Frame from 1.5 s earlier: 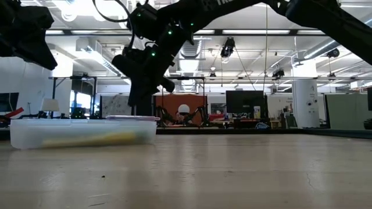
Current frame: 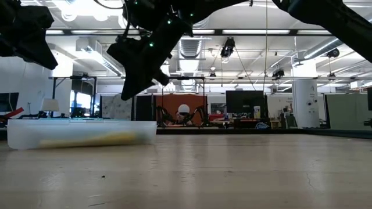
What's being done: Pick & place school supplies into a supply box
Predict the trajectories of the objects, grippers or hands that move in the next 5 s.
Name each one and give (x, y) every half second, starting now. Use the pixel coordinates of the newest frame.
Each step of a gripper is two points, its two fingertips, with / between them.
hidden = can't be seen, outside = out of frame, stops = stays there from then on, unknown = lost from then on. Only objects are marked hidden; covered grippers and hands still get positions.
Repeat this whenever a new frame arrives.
clear supply box with blue lid: (82, 133) (82, 133) (82, 133) (107, 133) (120, 133) (121, 133) (121, 133) (132, 132) (148, 134) (154, 132) (159, 130)
robot's left gripper: (54, 68)/(56, 67) (56, 78)/(60, 76) (63, 80)/(67, 79) (64, 81)/(68, 80) (69, 85)/(73, 83) (63, 104)/(68, 103) (72, 128)/(77, 126) (83, 128)/(88, 126) (92, 121)/(96, 118) (87, 140)/(91, 138) (92, 136)/(96, 133)
robot's right gripper: (120, 97)/(121, 97) (133, 89)/(133, 89) (124, 105)/(124, 105) (162, 132)/(162, 132) (198, 121)/(198, 121) (196, 101)/(196, 101) (187, 94)/(187, 94) (192, 106)/(192, 107) (196, 114)/(197, 114) (190, 112)/(190, 112) (177, 129)/(177, 129)

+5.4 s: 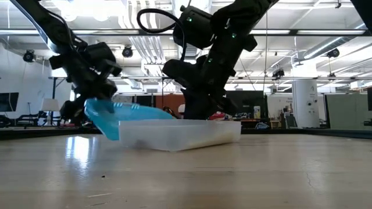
clear supply box with blue lid: (164, 129) (168, 117) (171, 113) (190, 118) (230, 135) (230, 135) (230, 135) (230, 135) (236, 135) (246, 132) (243, 123)
robot's left gripper: (108, 119)/(112, 115) (128, 89)/(130, 84) (139, 81)/(140, 75) (151, 70)/(152, 63) (165, 76)/(166, 69) (142, 118)/(144, 113) (136, 139)/(139, 134) (140, 145)/(143, 141) (158, 146)/(160, 142) (167, 139)/(169, 134) (181, 112)/(184, 107)
robot's right gripper: (185, 132)/(185, 132) (188, 134)/(188, 134) (188, 134)/(188, 134) (195, 126)/(195, 126) (218, 110)/(218, 110) (300, 97)/(300, 97) (343, 127)/(343, 127) (337, 139)/(337, 139) (336, 139)/(336, 139) stops

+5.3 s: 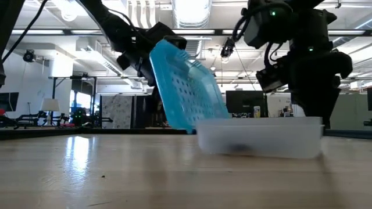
clear supply box with blue lid: (234, 115) (207, 102) (210, 122) (212, 125) (212, 125) (190, 125) (169, 125) (165, 126) (161, 126) stops
robot's left gripper: (190, 102)/(192, 96) (192, 98)/(194, 92) (189, 102)/(191, 96) (191, 100)/(193, 94) (211, 87)/(213, 81) (196, 113)/(198, 108) (172, 107)/(175, 103) (168, 112)/(170, 110) (163, 109)/(165, 106) (155, 89)/(157, 88) (119, 127)/(122, 125)
robot's right gripper: (320, 140)/(320, 140) (275, 134)/(275, 134) (277, 118)/(277, 118) (272, 99)/(272, 99) (280, 106)/(280, 106) (261, 107)/(261, 107) (241, 120)/(241, 121) (212, 124)/(213, 124) (226, 122)/(226, 122) (241, 93)/(241, 93) (229, 132)/(229, 132)

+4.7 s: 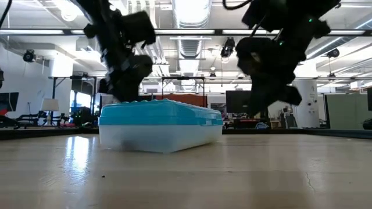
clear supply box with blue lid: (160, 126) (158, 126) (183, 127) stops
robot's left gripper: (137, 110)/(140, 108) (125, 128)/(128, 125) (118, 130)/(121, 128) (124, 69)/(126, 65) (117, 37)/(117, 31) (114, 34)/(113, 28) (109, 56)/(108, 50) (96, 74)/(96, 68) (96, 58)/(95, 53) (97, 66)/(96, 61) (97, 66)/(96, 61)
robot's right gripper: (249, 115)/(249, 115) (215, 135)/(215, 135) (228, 118)/(229, 118) (243, 58)/(243, 58) (276, 35)/(276, 36) (280, 15)/(280, 15) (285, 66)/(285, 66) (287, 51)/(287, 51) (291, 45)/(291, 45) stops

